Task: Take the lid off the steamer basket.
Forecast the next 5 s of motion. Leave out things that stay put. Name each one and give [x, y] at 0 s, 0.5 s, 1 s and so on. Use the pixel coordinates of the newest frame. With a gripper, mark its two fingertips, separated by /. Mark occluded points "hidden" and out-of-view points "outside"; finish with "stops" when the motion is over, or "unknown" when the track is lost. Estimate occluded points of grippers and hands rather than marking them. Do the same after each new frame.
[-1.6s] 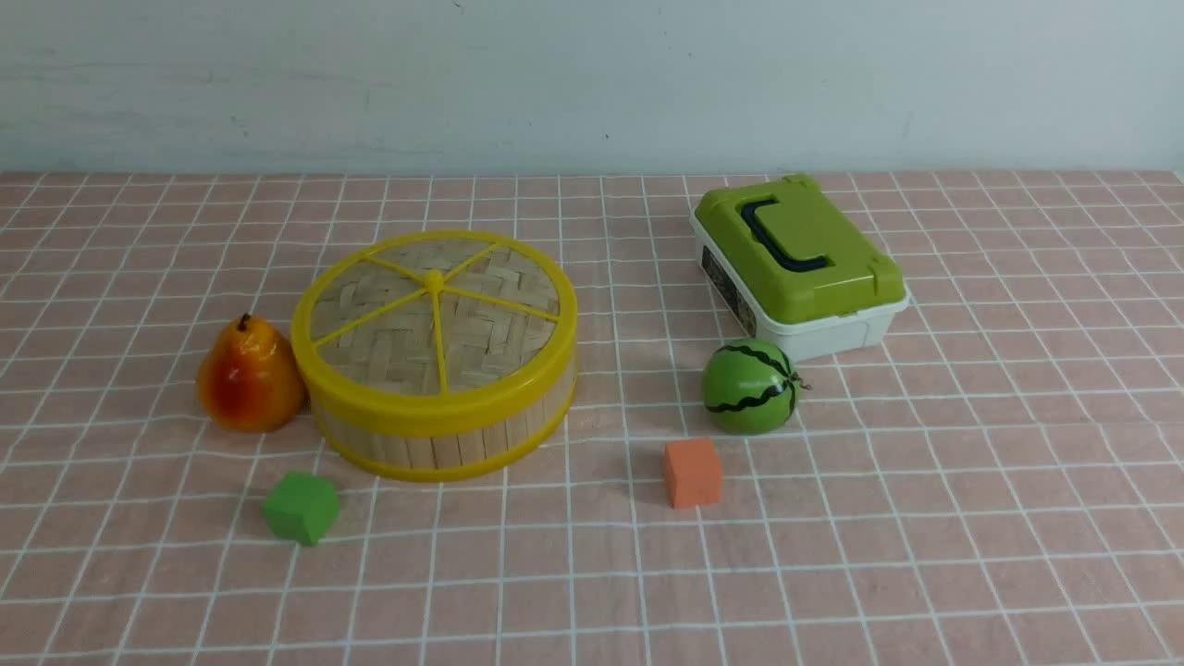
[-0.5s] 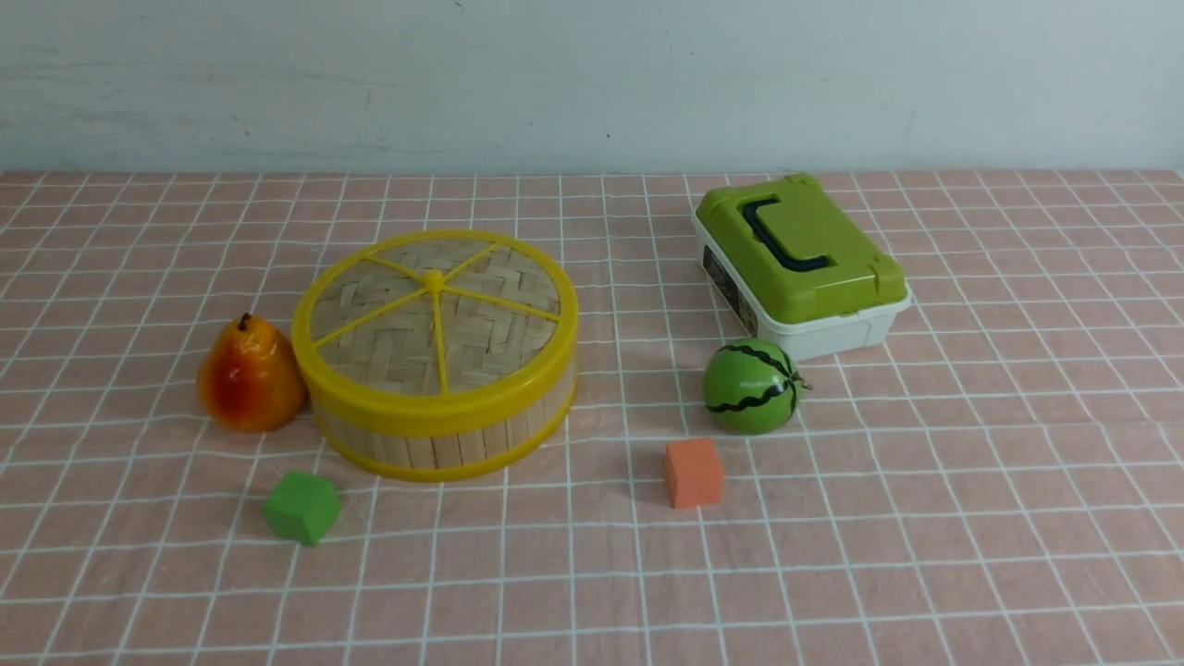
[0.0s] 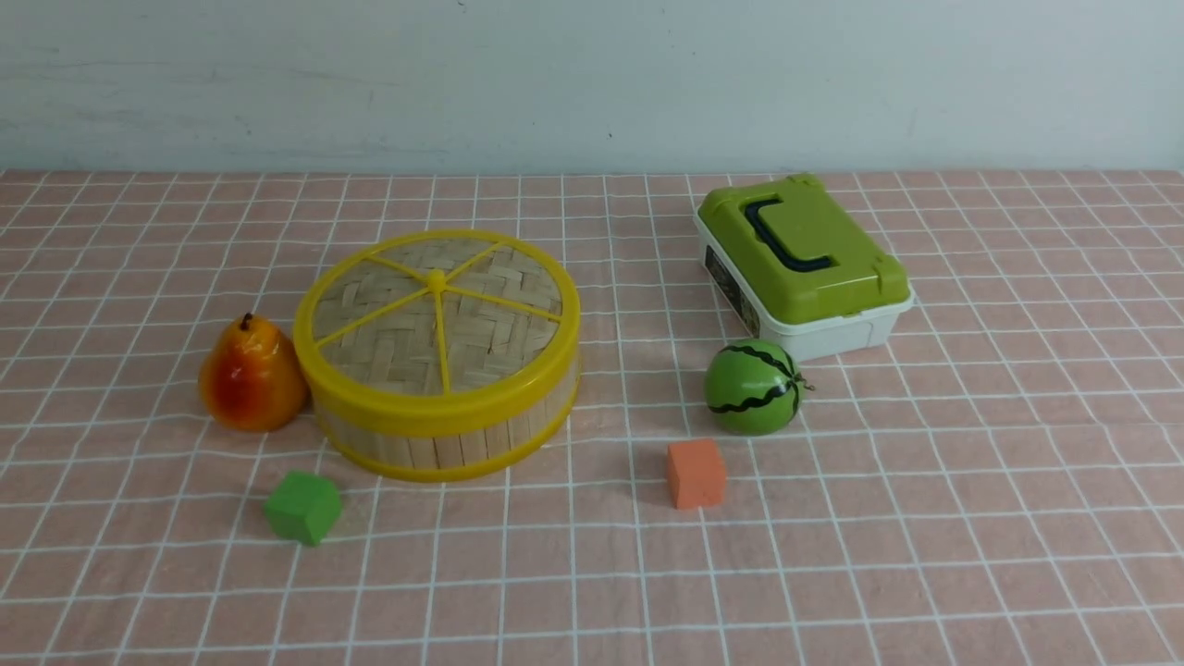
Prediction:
yellow-rimmed woven steamer lid: [437, 326] [437, 326] [437, 326] [437, 326] [437, 326] [437, 326] [437, 326] [437, 326] [437, 326] [437, 326] [429, 269]
robot's left gripper: outside outside outside outside [173, 212]/[173, 212] [405, 197]/[405, 197] [412, 264]/[451, 275] [391, 279]/[435, 279] [413, 269]/[455, 266] [425, 282]/[447, 281] [421, 247]/[437, 246]

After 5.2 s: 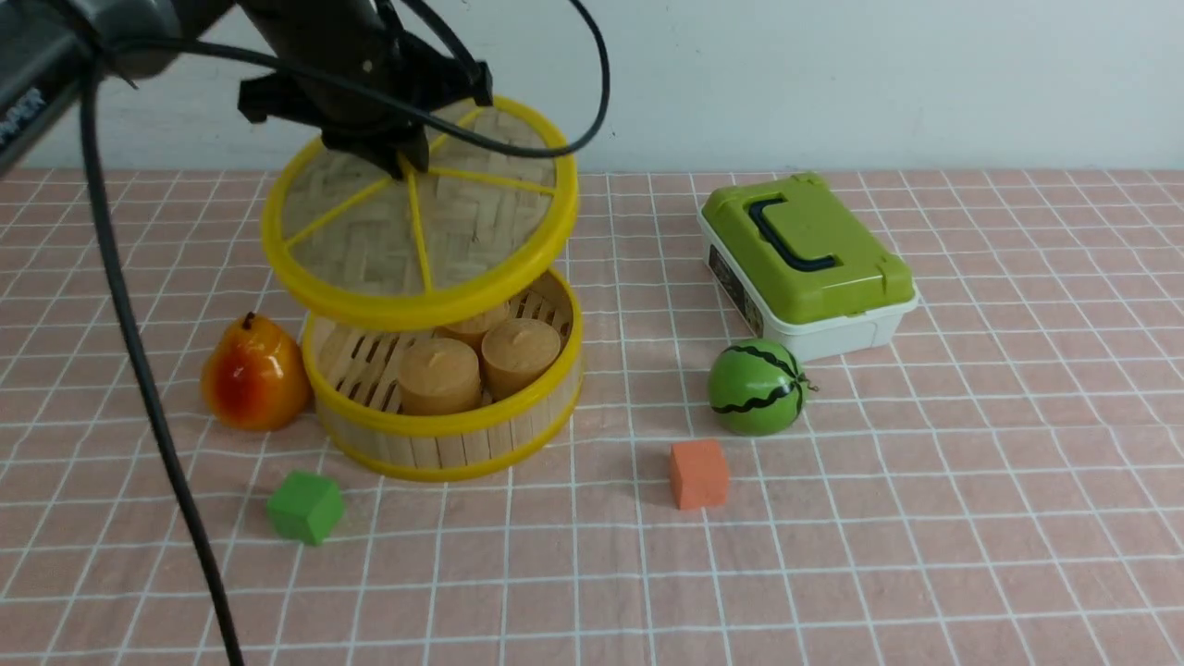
yellow-rimmed woven steamer lid: [420, 211] [153, 80] [19, 228] [14, 417] [63, 456] [122, 448] [151, 445] [164, 445] [176, 434] [185, 430] [187, 429]
orange-red toy pear: [253, 377] [253, 377] [253, 377] [253, 377] [252, 364] [253, 335] [256, 322] [267, 320] [277, 309] stops
bamboo steamer basket with buns: [442, 361] [442, 361] [442, 361] [442, 361] [442, 361] [443, 361] [444, 361] [451, 358] [458, 356] [466, 355] [468, 355]
robot's left gripper: [400, 160]/[418, 159] outside outside outside [13, 414]/[32, 407] [108, 392]/[126, 388] [129, 413]/[147, 410] [151, 397]/[169, 394] [156, 384]/[193, 375] [173, 380]/[227, 371] [153, 277]/[214, 259]

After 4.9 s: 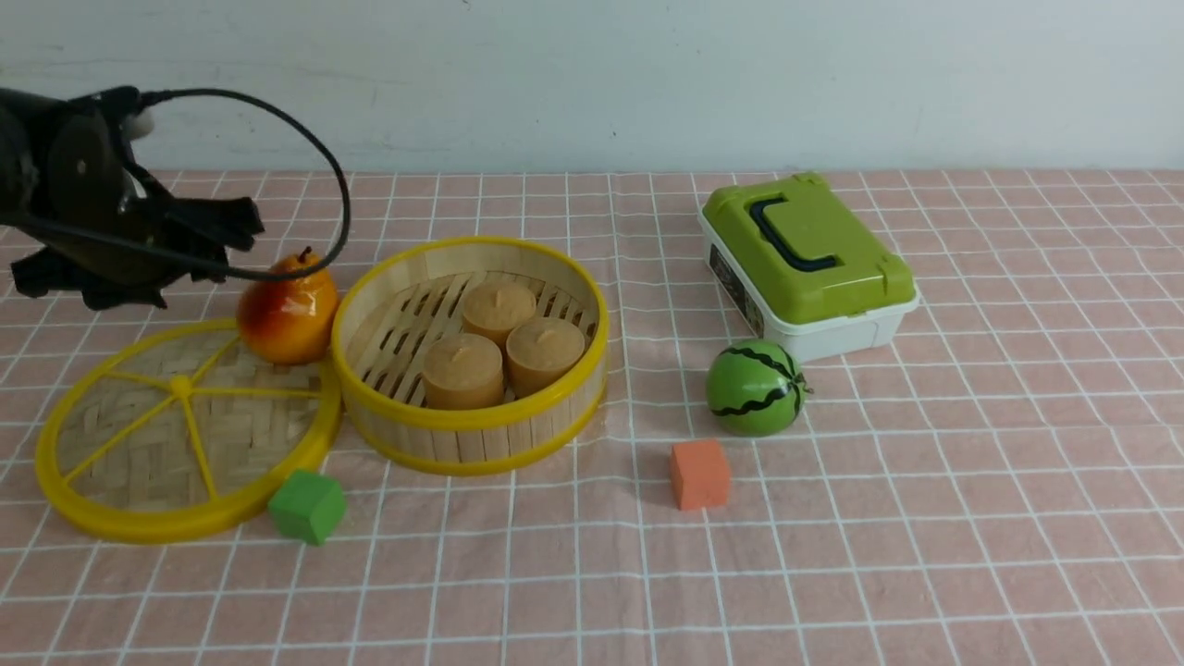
robot's left gripper: [160, 289]/[218, 272] outside outside outside outside outside outside outside stops

